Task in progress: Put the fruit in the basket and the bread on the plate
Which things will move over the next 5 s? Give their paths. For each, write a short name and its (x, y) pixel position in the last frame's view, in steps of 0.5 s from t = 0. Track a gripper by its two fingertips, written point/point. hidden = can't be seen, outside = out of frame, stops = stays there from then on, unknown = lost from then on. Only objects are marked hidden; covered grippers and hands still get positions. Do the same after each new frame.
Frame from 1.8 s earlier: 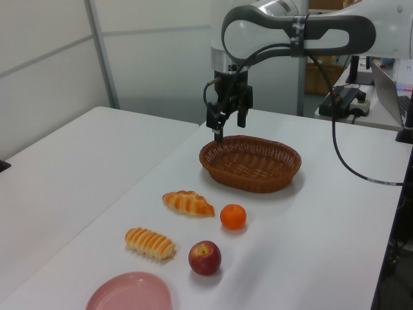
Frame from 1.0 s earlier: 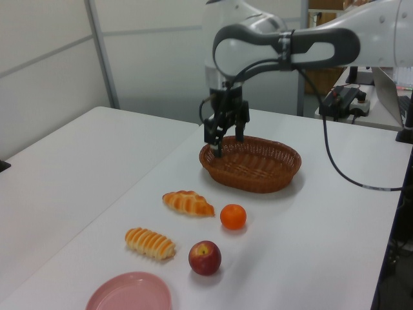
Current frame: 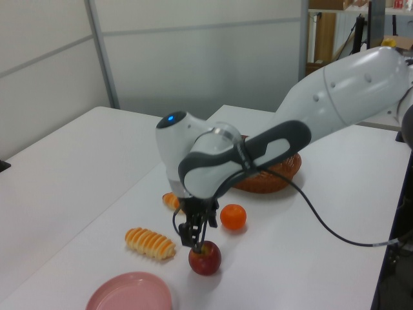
red apple: (205, 258) (203, 257) (196, 256) (194, 255) (191, 251) (196, 197) (232, 141) (268, 150) (279, 163) stops
gripper: (213, 227)/(198, 251) (211, 236)/(196, 260) (216, 233)/(201, 258) (211, 240)/(195, 264) (205, 250)/(190, 273) (202, 202)/(184, 220) (244, 139)/(226, 150) (279, 150)/(265, 162) (287, 151)/(272, 166) (250, 152)/(234, 167) (207, 184)/(190, 200)

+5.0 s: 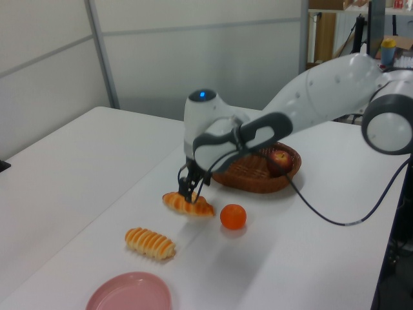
croissant: (188, 203) (186, 202) (179, 200) (148, 225) (124, 272) (120, 303) (125, 306) stops
gripper: (207, 184)/(190, 200) (203, 200)/(186, 215) (193, 194)/(185, 201) (156, 214)/(150, 219) (133, 267)/(127, 274) (134, 301)/outside (145, 281)/outside (175, 248)/(152, 279) (222, 188)/(206, 206) (232, 200)/(217, 218) (245, 192)/(230, 210)

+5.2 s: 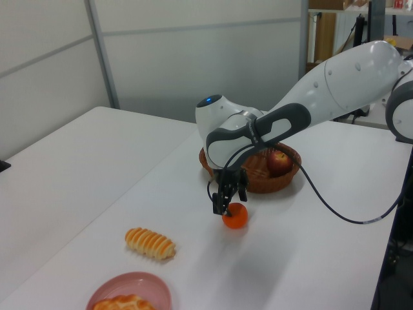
orange: (235, 216) (237, 213) (237, 199) (237, 151) (244, 155) (246, 159) (245, 165) (246, 165) hidden hidden hidden
gripper: (244, 201)/(230, 220) (244, 203)/(230, 222) (245, 202)/(233, 218) (249, 136)/(232, 144) (253, 149)/(237, 158) (255, 154)/(238, 165) (217, 164)/(198, 177) (173, 213)/(153, 232) (160, 243)/(139, 263) (157, 224)/(134, 242) (162, 229)/(140, 246)

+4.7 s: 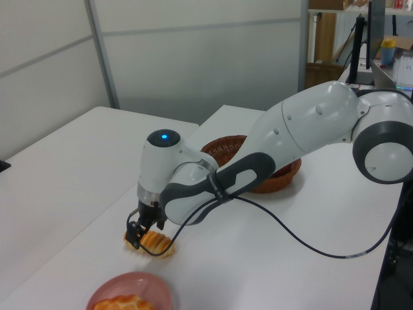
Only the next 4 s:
ridged bread roll: (149, 243) (150, 242) (153, 242) (153, 235) (151, 237) (143, 268) (137, 289) (136, 292) (136, 292)
gripper: (159, 228)/(136, 245) (164, 226)/(145, 242) (161, 239)/(152, 248) (171, 197)/(167, 199) (154, 242)/(151, 245) (150, 267)/(147, 271) (146, 282)/(137, 294) (156, 244)/(133, 269) (184, 189)/(161, 210)

